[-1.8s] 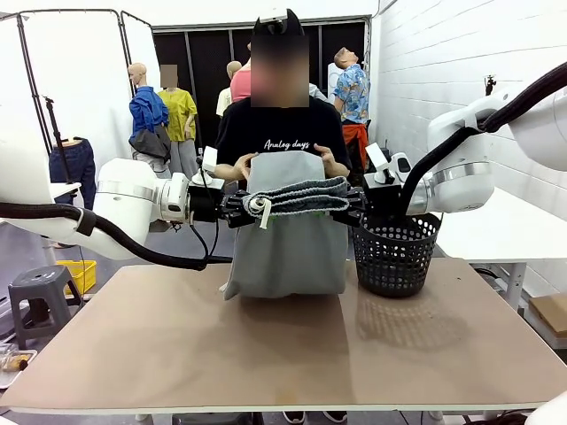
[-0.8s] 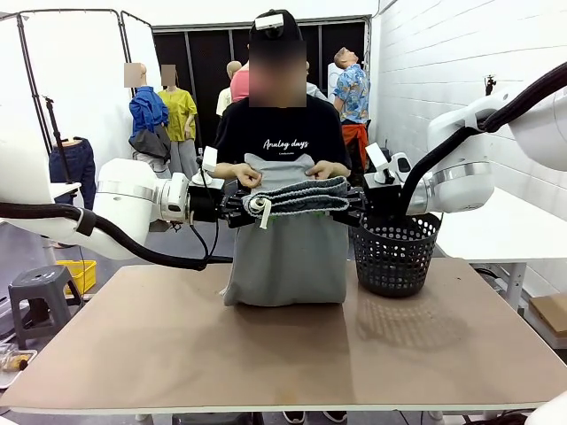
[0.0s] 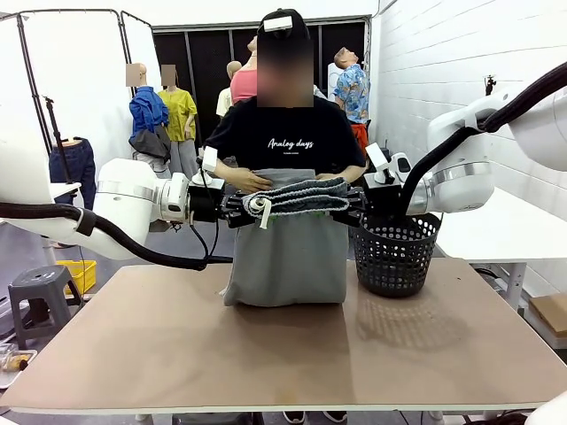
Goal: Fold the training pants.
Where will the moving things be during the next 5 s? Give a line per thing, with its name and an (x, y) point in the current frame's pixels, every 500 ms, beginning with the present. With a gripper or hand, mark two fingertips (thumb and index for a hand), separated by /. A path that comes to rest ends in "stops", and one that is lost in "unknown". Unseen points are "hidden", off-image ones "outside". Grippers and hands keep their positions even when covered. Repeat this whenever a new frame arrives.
hand on the left: (268, 179)/(271, 186) (268, 165)/(271, 170) (265, 151)/(269, 156) (256, 144)/(264, 150) (253, 159)/(258, 168) (251, 171)/(255, 181) (258, 169)/(266, 170) (264, 166)/(276, 158) (285, 173)/(300, 179) (292, 176)/(308, 188) (293, 175)/(307, 187)
hand on the right: (317, 176)/(322, 182) (321, 167)/(322, 172) (327, 155)/(324, 162) (334, 147)/(330, 156) (324, 167)/(330, 172) (314, 182)/(327, 186) (307, 178)/(311, 188) (300, 174)/(296, 190) (299, 163)/(294, 176) (310, 146)/(311, 148) outside

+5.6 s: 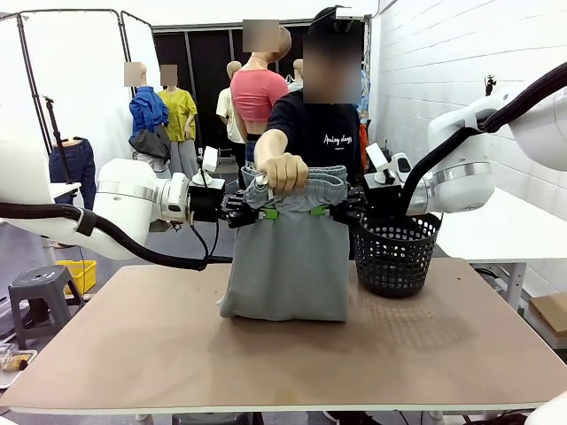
robot's left gripper: (279, 214)/(279, 213) (279, 214)/(279, 213) (279, 214)/(279, 213) (277, 218)/(278, 210) (270, 223)/(273, 206) (267, 225)/(268, 206) (262, 219)/(258, 201) (261, 217)/(252, 197) (265, 220)/(258, 200) (264, 232)/(262, 212) (267, 234)/(265, 216)
robot's right gripper: (309, 209)/(309, 210) (309, 209)/(309, 210) (309, 209)/(309, 210) (309, 205)/(312, 216) (315, 200)/(320, 221) (320, 199)/(323, 220) (329, 199)/(329, 220) (342, 188)/(336, 208) (334, 195)/(329, 214) (329, 212)/(330, 229) (321, 216)/(324, 233)

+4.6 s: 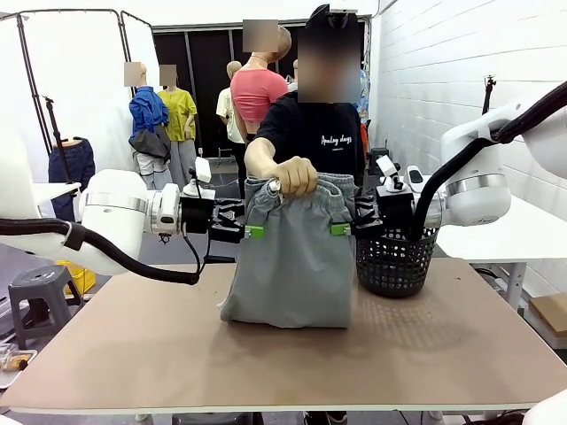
hand on the left: (300, 179)/(311, 191) (297, 181)/(307, 192) (297, 179)/(307, 191) (296, 179)/(305, 192) (294, 180)/(303, 192) (296, 179)/(308, 192) (297, 178)/(315, 182) (317, 162)/(333, 160) (306, 212)/(313, 220) outside outside
robot's left gripper: (264, 233)/(263, 213) (268, 234)/(267, 215) (277, 230)/(275, 213) (285, 223)/(282, 211) (287, 217)/(286, 212) (287, 216)/(287, 214) stops
robot's right gripper: (328, 213)/(330, 230) (319, 217)/(322, 234) (312, 209)/(312, 223) (307, 214)/(307, 226) (302, 215)/(303, 221) (305, 217)/(305, 218) stops

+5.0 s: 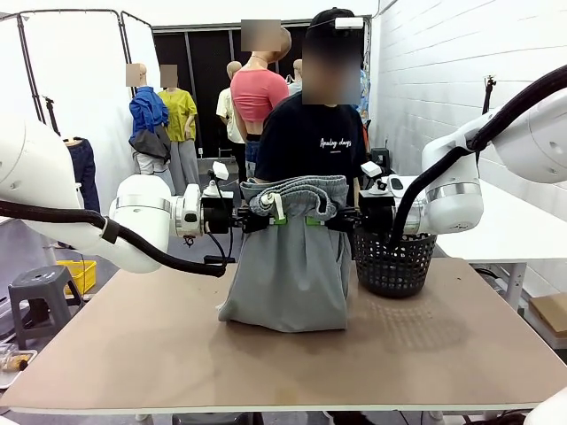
gray training pants: (289, 254) (289, 254) (289, 254) (289, 254) (289, 254) (288, 252) (287, 246) (286, 241) (285, 219) (291, 192) (290, 194)
black perforated basket: (395, 251) (395, 251) (395, 251) (395, 251) (396, 249) (403, 240) (420, 217) (438, 194) (459, 201) stops
hand on the left: outside outside outside outside outside (373, 228)/(382, 239) (401, 208)/(413, 217) (429, 187)/(443, 196) (460, 179)/(474, 190) (404, 232)/(410, 244) outside
robot's left gripper: (287, 219)/(287, 218) (287, 219)/(287, 218) (287, 219)/(287, 218) (287, 219)/(287, 218) (287, 219)/(287, 218) (287, 219)/(287, 218) (287, 219)/(287, 218) (283, 208)/(282, 207) (282, 168)/(282, 167) (288, 136)/(287, 135) (288, 137)/(288, 136)
robot's right gripper: (305, 219)/(306, 220) (305, 219)/(306, 220) (305, 219)/(306, 220) (305, 219)/(306, 220) (305, 219)/(306, 220) (305, 219)/(306, 220) (305, 219)/(306, 220) (303, 207)/(303, 208) (301, 166)/(301, 167) (303, 132)/(303, 133) (304, 134)/(303, 135)

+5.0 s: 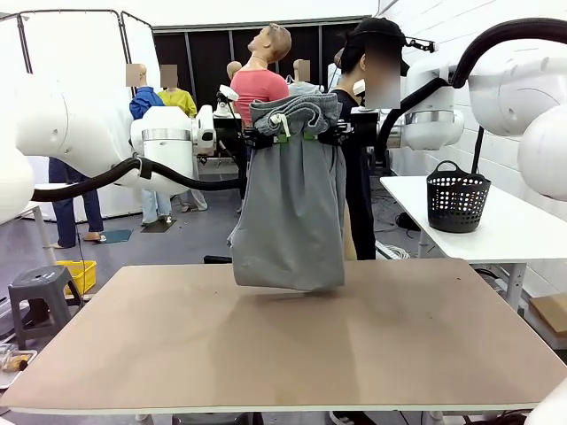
gray training pants: (290, 194) (286, 186) (284, 185) (284, 194) (284, 208) (284, 221) (284, 230) (285, 238) (285, 261) (284, 280) (283, 284)
hand on the left: outside outside outside (387, 259)/(386, 268) (393, 248)/(391, 259) (396, 241)/(393, 252) (395, 242)/(391, 253) (392, 245)/(388, 256) (388, 247)/(385, 257) stops
robot's left gripper: (288, 137)/(288, 136) (286, 136)/(285, 135) (285, 122)/(284, 121) (285, 139)/(284, 138) (285, 158)/(284, 158) (279, 189)/(279, 189) (280, 193)/(280, 193) (279, 210)/(279, 210) (276, 245)/(276, 246) (276, 262)/(276, 263) (274, 263)/(274, 265)
robot's right gripper: (304, 134)/(303, 135) (303, 134)/(302, 135) (302, 121)/(301, 122) (300, 142)/(299, 143) (299, 162)/(299, 163) (298, 194)/(297, 194) (298, 195)/(297, 195) (299, 209)/(298, 209) (299, 246)/(299, 245) (302, 261)/(302, 259) (296, 263)/(295, 262)

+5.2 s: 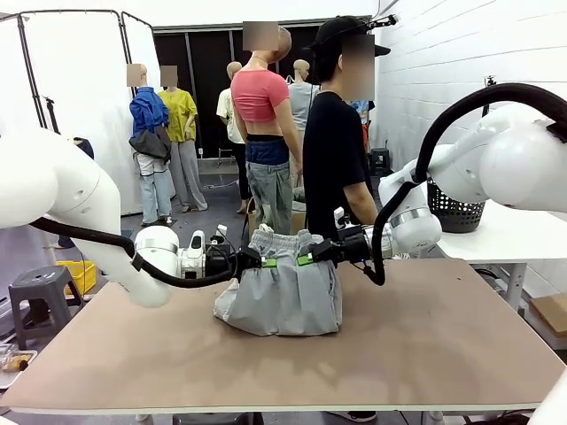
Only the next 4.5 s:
robot's left gripper: (276, 265)/(276, 266) (271, 266)/(270, 268) (269, 267)/(269, 269) (273, 262)/(273, 264) (274, 265)/(274, 267) (274, 270)/(273, 272) (269, 272)/(268, 275) (256, 263)/(251, 279) (240, 250)/(230, 274) (235, 246)/(223, 270)
robot's right gripper: (298, 264)/(297, 263) (291, 265)/(291, 263) (289, 268)/(288, 266) (293, 263)/(292, 261) (295, 266)/(294, 265) (294, 271)/(293, 269) (299, 272)/(297, 268) (316, 272)/(308, 259) (327, 266)/(314, 247) (329, 264)/(316, 245)

